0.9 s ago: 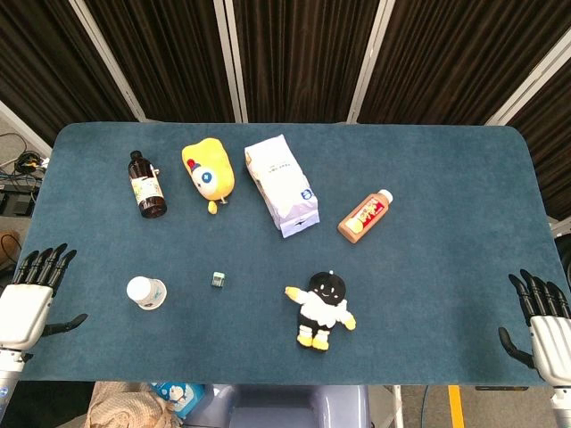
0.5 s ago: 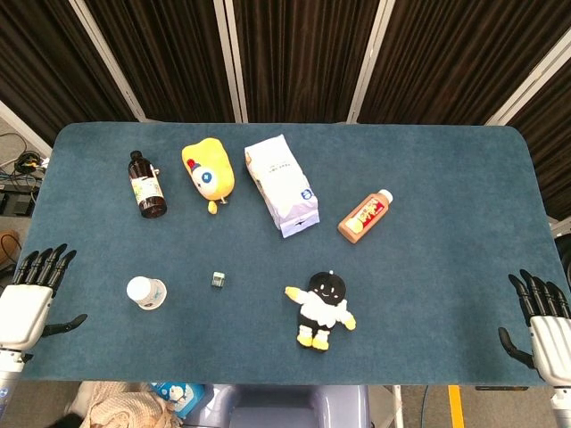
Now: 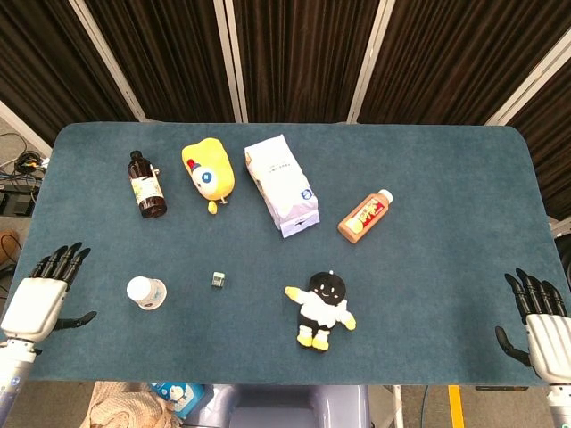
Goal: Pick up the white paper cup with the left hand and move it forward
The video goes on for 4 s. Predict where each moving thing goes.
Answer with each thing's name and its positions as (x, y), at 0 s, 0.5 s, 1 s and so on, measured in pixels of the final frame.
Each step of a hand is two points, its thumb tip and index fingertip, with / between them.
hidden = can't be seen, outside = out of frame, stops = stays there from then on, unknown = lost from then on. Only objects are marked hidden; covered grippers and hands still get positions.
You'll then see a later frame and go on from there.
white paper cup: (146, 292) (146, 292) (146, 293) (153, 291) (186, 280) (210, 274) (218, 276) stops
left robot hand: (95, 313)/(89, 249) (126, 305)/(128, 252) (143, 303)/(144, 263) (152, 299)/(149, 270) (184, 289)/(181, 258) (209, 284)/(207, 252) (215, 288)/(218, 248) (186, 296)/(191, 239) (147, 302)/(147, 239)

